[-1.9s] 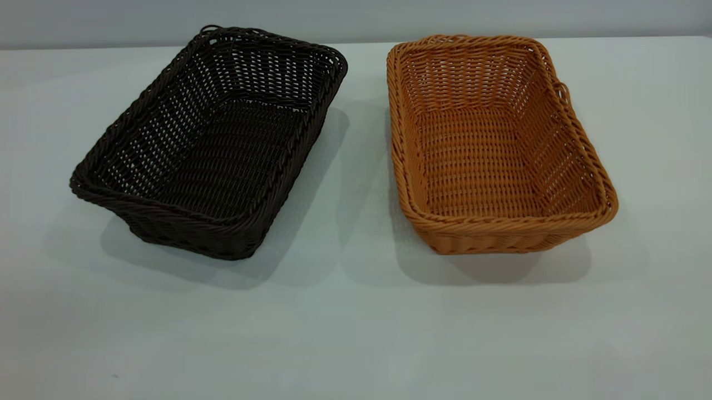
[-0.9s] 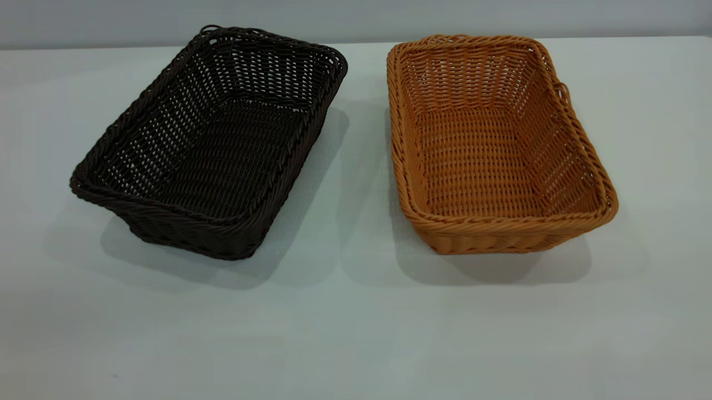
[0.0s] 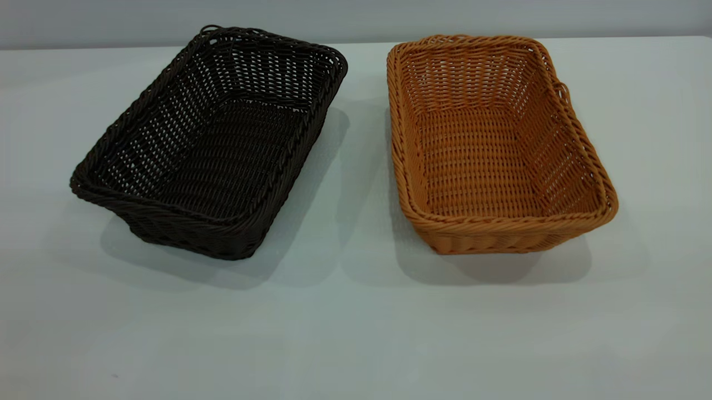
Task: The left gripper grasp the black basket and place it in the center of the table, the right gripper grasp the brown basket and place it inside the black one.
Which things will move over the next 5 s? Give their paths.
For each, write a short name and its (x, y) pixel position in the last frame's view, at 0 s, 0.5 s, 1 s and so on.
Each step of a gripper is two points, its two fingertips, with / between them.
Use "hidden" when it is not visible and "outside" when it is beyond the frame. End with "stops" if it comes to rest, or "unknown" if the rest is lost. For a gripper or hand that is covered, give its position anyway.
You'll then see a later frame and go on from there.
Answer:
black wicker basket: (212, 144) (212, 144) (212, 144) (213, 145) (213, 145) (212, 133) (209, 104) (209, 104) (205, 106) (197, 112) (251, 141)
brown wicker basket: (493, 144) (493, 144) (493, 144) (493, 144) (493, 144) (493, 144) (493, 144) (493, 144) (498, 121) (540, 53) (558, 20)
robot's left gripper: outside outside (55, 20)/(104, 29) (132, 78)/(170, 90) (177, 114)/(199, 121) (188, 98)/(194, 100) (186, 46)/(192, 48) (186, 47)/(192, 49) (186, 48)/(191, 50) (184, 53)/(189, 56) (275, 80)/(277, 85)
robot's right gripper: outside outside outside outside outside (671, 105)/outside (549, 218)/(599, 265) (515, 208)/(553, 255) (542, 234)/(549, 244) (617, 128)/(620, 134) (652, 59)/(656, 65)

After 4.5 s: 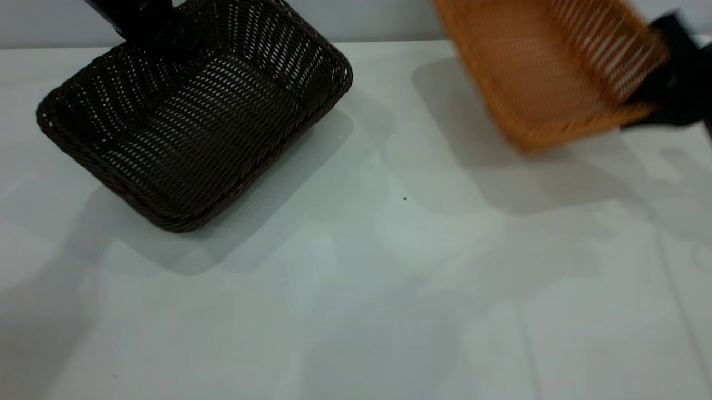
black wicker basket: (196, 113) (252, 142) (270, 168) (288, 194) (301, 213) (300, 213) (300, 213) (300, 213) (300, 214) (301, 214) (312, 213)
brown wicker basket: (547, 44) (559, 20) (560, 15) (561, 10) (554, 9) (470, 39) (330, 100) (279, 131) (292, 166) (302, 188) (317, 186)
robot's left gripper: (185, 53)/(190, 56) (280, 82)/(282, 87) (336, 113)/(336, 119) (354, 132)/(354, 146) (321, 82)/(330, 112) (116, 18)/(139, 30) outside outside outside outside outside
robot's right gripper: (621, 120)/(624, 127) (653, 59)/(658, 65) (676, 32)/(680, 38) (677, 31)/(682, 36) (676, 33)/(681, 39) (585, 45)/(591, 50) (473, 107)/(480, 110) (446, 132)/(454, 135) (450, 159)/(458, 161) (454, 168)/(465, 170) (470, 165)/(508, 166)

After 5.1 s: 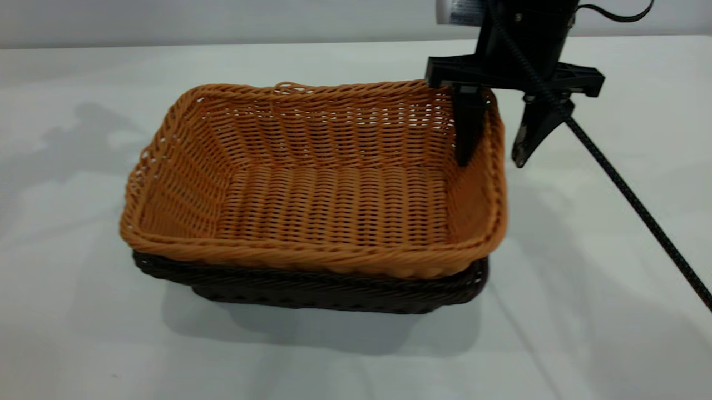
black wicker basket: (316, 212) (346, 206) stops
brown wicker basket: (322, 186) (352, 178) stops
robot's right gripper: (476, 162)/(516, 163) (493, 111)/(533, 108) outside outside outside stops

